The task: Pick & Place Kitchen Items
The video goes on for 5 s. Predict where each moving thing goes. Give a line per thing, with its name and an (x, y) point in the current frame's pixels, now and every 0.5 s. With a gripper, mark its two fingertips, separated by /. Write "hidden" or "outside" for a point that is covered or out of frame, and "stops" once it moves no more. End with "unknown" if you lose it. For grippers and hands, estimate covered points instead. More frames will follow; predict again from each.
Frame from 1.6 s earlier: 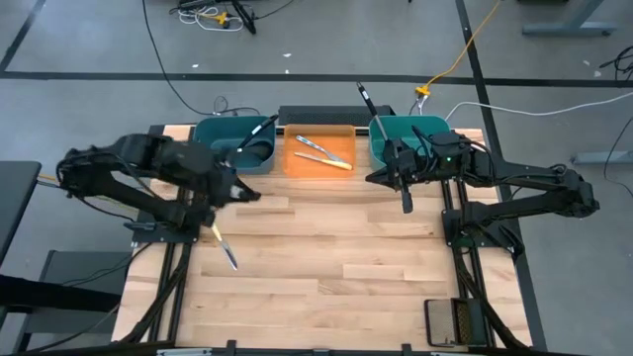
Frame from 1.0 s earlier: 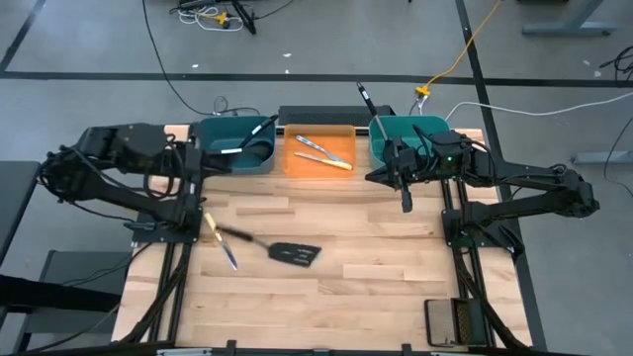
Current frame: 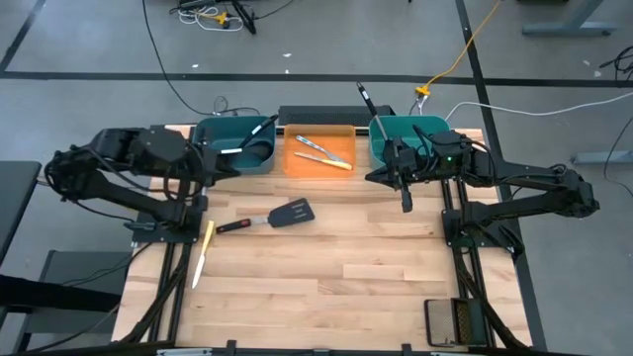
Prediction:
robot's left gripper: (239, 174)/(239, 174) (237, 177)/(237, 177) (236, 178)/(236, 179) (243, 188)/(243, 189) (246, 193)/(246, 193) (249, 197)/(249, 197) (249, 195)/(249, 198) (248, 192)/(250, 201) (250, 193)/(253, 209) (250, 198)/(253, 216) (247, 200)/(250, 218)

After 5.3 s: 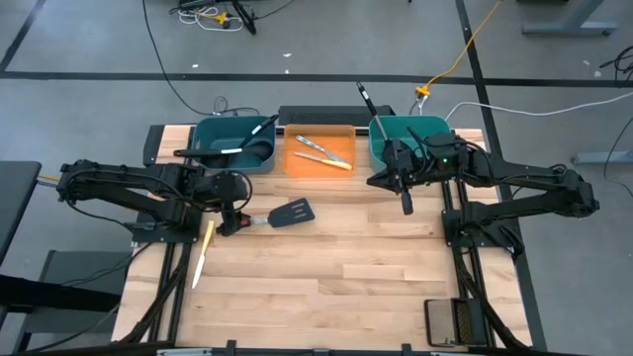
robot's left gripper: (246, 199)/(250, 217) (244, 198)/(249, 219) (244, 203)/(249, 225) (244, 213)/(246, 235) (244, 214)/(246, 236) (237, 211)/(240, 233) (228, 209)/(231, 230) (232, 209)/(236, 230) (237, 213)/(241, 234) stops

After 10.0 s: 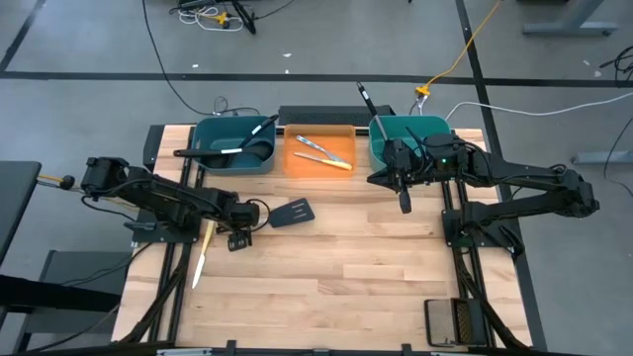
black slotted spatula: (271, 217) (271, 217) (271, 217) (271, 218) (271, 218) (272, 220) (272, 221) (276, 219) (280, 218) (287, 213) (294, 208)
robot's left gripper: (240, 220)/(243, 235) (240, 222)/(242, 233) (241, 224)/(242, 231) (241, 224)/(242, 231) (240, 225)/(241, 231) (241, 225)/(242, 231) (241, 225)/(243, 232) (242, 227)/(243, 233) (250, 221)/(251, 228) (257, 217)/(258, 224) (264, 214)/(265, 221)

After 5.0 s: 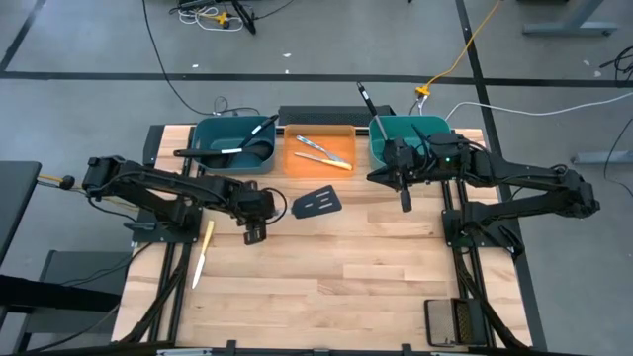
black slotted spatula: (294, 208) (299, 202) (303, 199) (313, 190) (319, 173) (323, 145) (324, 132) (324, 123) stops
robot's left gripper: (264, 214)/(265, 221) (268, 209)/(270, 217) (273, 210)/(275, 217) (287, 206)/(289, 213) (298, 192)/(300, 198) (303, 165)/(306, 172) (304, 159)/(307, 165) (311, 154)/(314, 161) (316, 154)/(318, 161) stops
robot's right gripper: (367, 179)/(367, 177) (378, 173)/(378, 171) (390, 158)/(390, 156) (389, 158)/(389, 156) (389, 158)/(389, 156) (389, 158)/(389, 156) (376, 162)/(376, 160) (375, 150)/(375, 148) (375, 150)/(376, 143) (363, 157)/(364, 143) (345, 159)/(346, 141)

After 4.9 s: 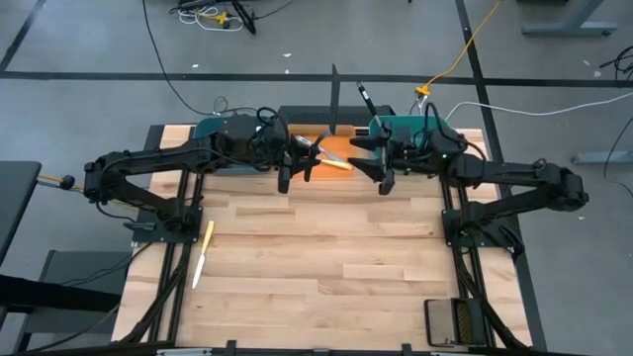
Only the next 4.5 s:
robot's right gripper: (349, 159)/(349, 142) (338, 163)/(340, 145) (341, 158)/(342, 139) (338, 164)/(339, 145) (329, 168)/(330, 148) (328, 158)/(330, 139) (328, 155)/(328, 137) (321, 158)/(320, 140) (308, 157)/(307, 139) (307, 159)/(306, 141)

